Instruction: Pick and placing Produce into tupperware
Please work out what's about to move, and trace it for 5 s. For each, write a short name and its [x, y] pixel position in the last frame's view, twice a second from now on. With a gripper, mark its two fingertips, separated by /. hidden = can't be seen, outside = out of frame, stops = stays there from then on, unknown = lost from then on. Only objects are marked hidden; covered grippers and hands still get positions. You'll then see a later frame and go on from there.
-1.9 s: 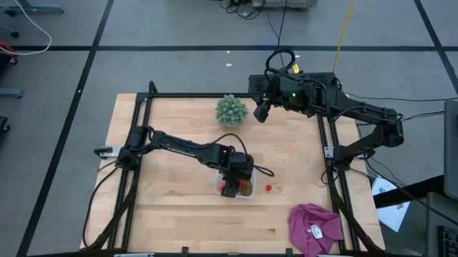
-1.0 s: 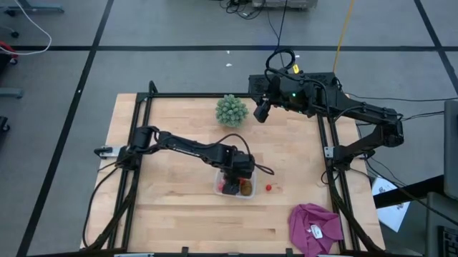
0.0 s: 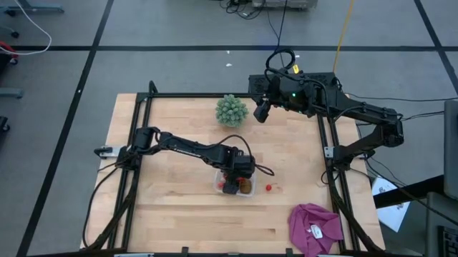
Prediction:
robot's left gripper: [240, 171]/[238, 182] [229, 164]/[227, 176] [194, 150]/[194, 162] [173, 144]/[177, 155] [173, 146]/[177, 156] [175, 147]/[179, 158] [175, 147]/[179, 158] stops
robot's right gripper: [248, 94]/[254, 86] [252, 100]/[258, 91] [266, 110]/[270, 101] [259, 133]/[263, 125] [259, 181]/[262, 175] [264, 195]/[266, 188] [267, 200]/[269, 194] [267, 195]/[268, 187] [286, 184]/[290, 175] [279, 187]/[283, 179] [259, 195]/[262, 186]

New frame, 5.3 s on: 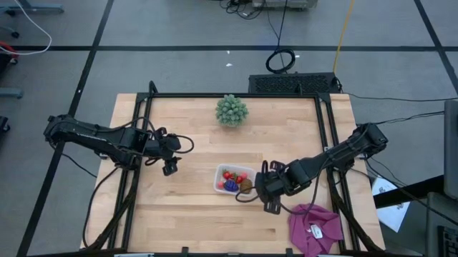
robot's right gripper: [265, 196]/[266, 187] [270, 190]/[273, 182] [264, 187]/[268, 180] [265, 188]/[269, 178] [266, 192]/[271, 182] stops

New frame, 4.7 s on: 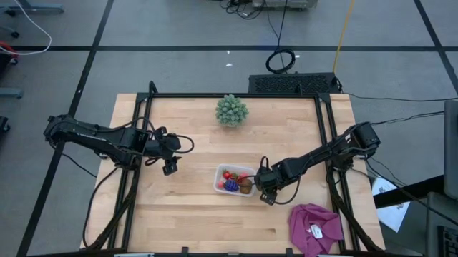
robot's right gripper: [267, 193]/[272, 184] [266, 190]/[271, 181] [266, 190]/[271, 182] [268, 190]/[271, 185] [269, 191]/[271, 187] [270, 189]/[272, 185] [259, 186]/[261, 181] [245, 182]/[246, 177] [243, 181]/[244, 177] [242, 181]/[242, 177] [237, 182]/[237, 178]

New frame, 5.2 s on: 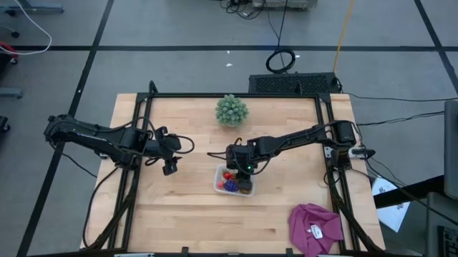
robot's left gripper: [179, 145]/[182, 157] [179, 145]/[182, 157] [179, 145]/[182, 157] [179, 145]/[182, 157] [179, 145]/[182, 157] [179, 131]/[182, 143] [143, 118]/[146, 129] [164, 134]/[165, 145] [170, 126]/[174, 136] [176, 124]/[178, 134] [176, 128]/[178, 138]
robot's right gripper: [237, 183]/[237, 178] [235, 183]/[236, 178] [235, 183]/[236, 177] [233, 178]/[233, 171] [264, 167]/[266, 161] [268, 155]/[269, 149] [288, 139]/[289, 132] [293, 154]/[293, 148] [295, 149]/[294, 143] stops

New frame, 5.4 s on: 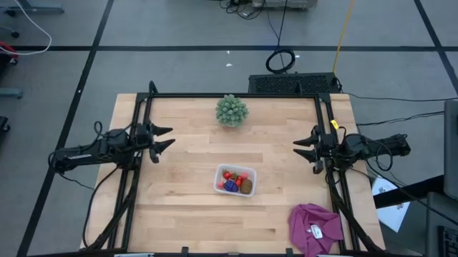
robot's left gripper: [173, 129]/[175, 139] [172, 129]/[175, 140] [173, 133]/[176, 144] [175, 138]/[176, 149] stops
robot's right gripper: [293, 150]/[293, 144] [289, 147]/[290, 141] [288, 156]/[288, 150] [288, 159]/[287, 153] stops

